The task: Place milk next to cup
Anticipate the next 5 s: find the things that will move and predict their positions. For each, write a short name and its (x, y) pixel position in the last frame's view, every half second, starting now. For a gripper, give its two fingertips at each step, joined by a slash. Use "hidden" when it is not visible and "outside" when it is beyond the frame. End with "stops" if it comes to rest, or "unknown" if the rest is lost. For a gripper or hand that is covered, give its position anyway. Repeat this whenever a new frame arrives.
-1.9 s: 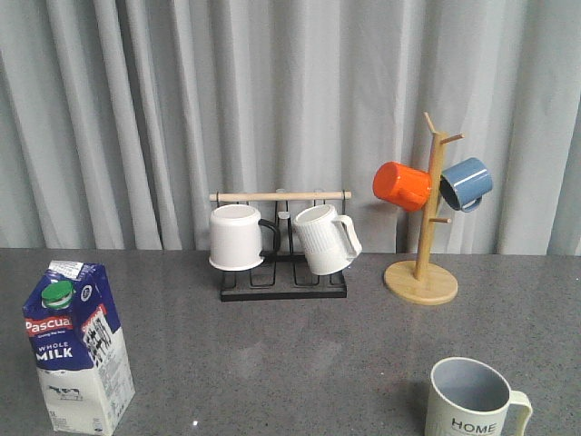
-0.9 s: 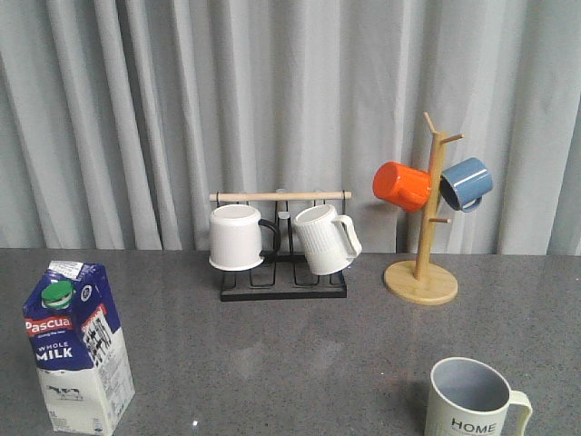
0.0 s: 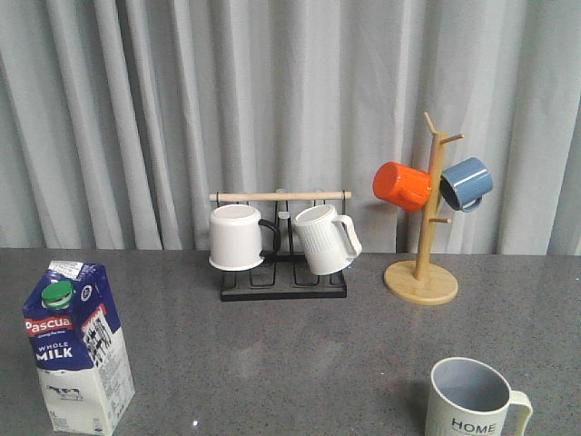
white HOME mug: (475, 406) (475, 406) (475, 406) (475, 406) (475, 406) (475, 406) (474, 400) (451, 361) (355, 369) (342, 386) (341, 389)
robot's right gripper: outside outside outside outside (534, 434)/(564, 434) (516, 429)/(544, 430) (498, 424)/(513, 424) (488, 381)/(490, 380) (378, 366)/(380, 366) (372, 388)/(377, 386) (371, 394)/(389, 389)

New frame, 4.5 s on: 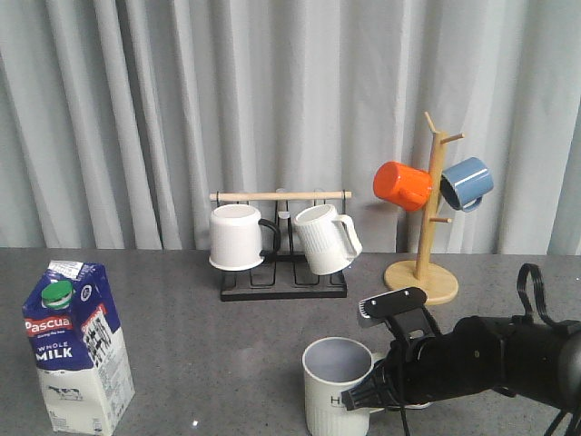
blue and white milk carton: (79, 348) (79, 348) (79, 348) (79, 348) (79, 348) (79, 348) (79, 348) (79, 348) (95, 322) (144, 286) (184, 311)
robot's left gripper: outside outside outside outside outside outside/(16, 215) (24, 282)/(77, 280) (51, 321)/(99, 318) (64, 321)/(92, 319) (147, 220)/(169, 212) (199, 273)/(224, 273)
robot's right gripper: (372, 389)/(378, 387) (372, 394)/(390, 388) (425, 401)/(442, 394) outside outside stops

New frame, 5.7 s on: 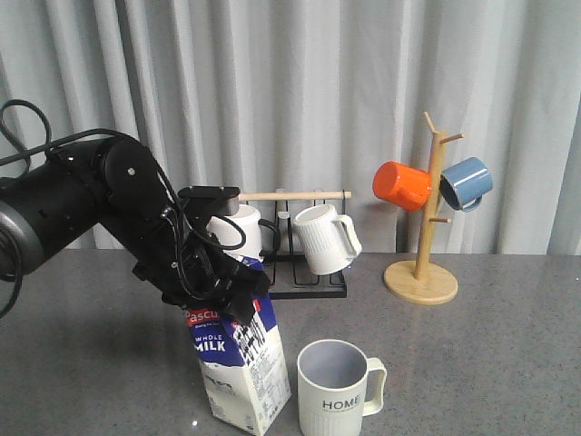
blue and white milk carton: (239, 344) (251, 347) (246, 350) stops
robot's left gripper: (230, 322)/(255, 326) (226, 321)/(266, 327) (215, 292)/(263, 297) (131, 145)/(143, 145) outside outside outside outside outside stops

